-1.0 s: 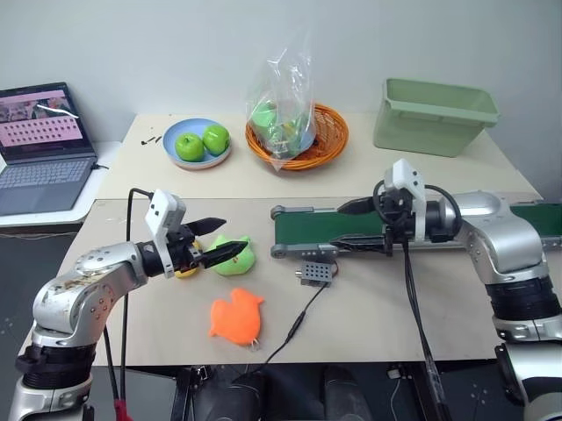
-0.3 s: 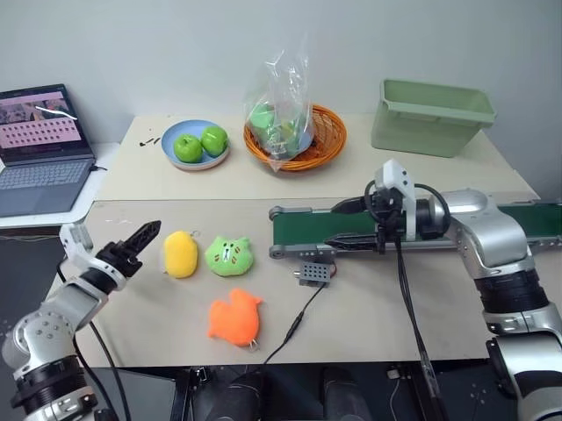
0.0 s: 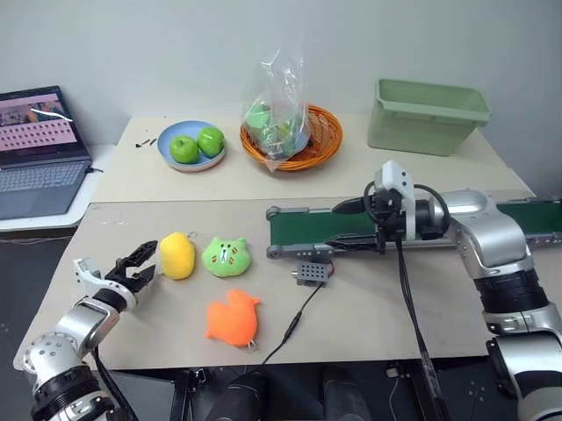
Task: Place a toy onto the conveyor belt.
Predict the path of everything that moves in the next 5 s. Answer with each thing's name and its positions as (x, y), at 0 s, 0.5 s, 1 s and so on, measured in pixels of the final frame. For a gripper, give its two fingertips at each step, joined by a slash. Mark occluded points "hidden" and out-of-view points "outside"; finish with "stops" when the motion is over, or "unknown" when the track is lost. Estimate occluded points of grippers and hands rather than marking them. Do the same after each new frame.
yellow plush bee toy: (177, 255) (178, 255) (186, 253) (184, 236) (179, 197) (215, 210) (269, 186) (283, 206) (291, 208) (292, 213) (308, 220)
left gripper: (155, 266)/(157, 241) (162, 275)/(162, 249) (179, 265)/(184, 239) (181, 241)/(185, 237) (176, 203)/(178, 205) (214, 207)/(212, 212) (269, 183)/(266, 189) (283, 202)/(280, 208) (291, 203)/(287, 210) (292, 209)/(288, 216) (290, 187)/(294, 211)
right gripper: (332, 210)/(325, 242) (334, 208)/(328, 240) (335, 207)/(328, 239) (336, 208)/(328, 240) (334, 206)/(327, 238) (338, 205)/(330, 237) (346, 203)/(336, 234) (351, 202)/(341, 235) (351, 201)/(340, 233) (349, 199)/(336, 230) (351, 196)/(336, 227)

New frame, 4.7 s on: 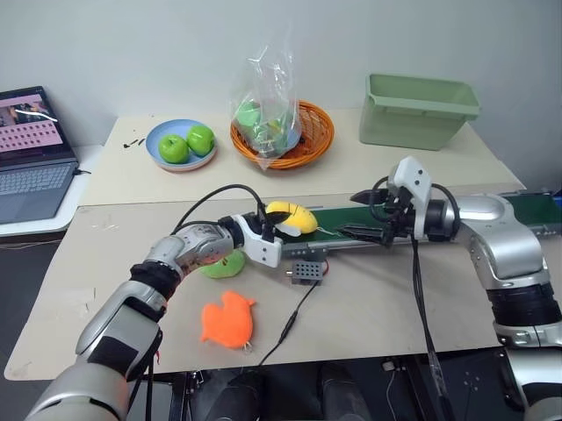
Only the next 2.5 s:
yellow plush bee toy: (291, 218) (319, 221) (358, 219) (406, 213) hidden hidden
left gripper: (291, 213)/(287, 221) (289, 170)/(298, 204) (262, 161)/(280, 198) (226, 174)/(250, 199) (232, 174)/(256, 197) (235, 174)/(260, 196)
right gripper: (350, 198)/(335, 230) (351, 194)/(336, 225) (350, 188)/(337, 221) (344, 183)/(336, 218) (341, 182)/(333, 217) (339, 182)/(330, 217)

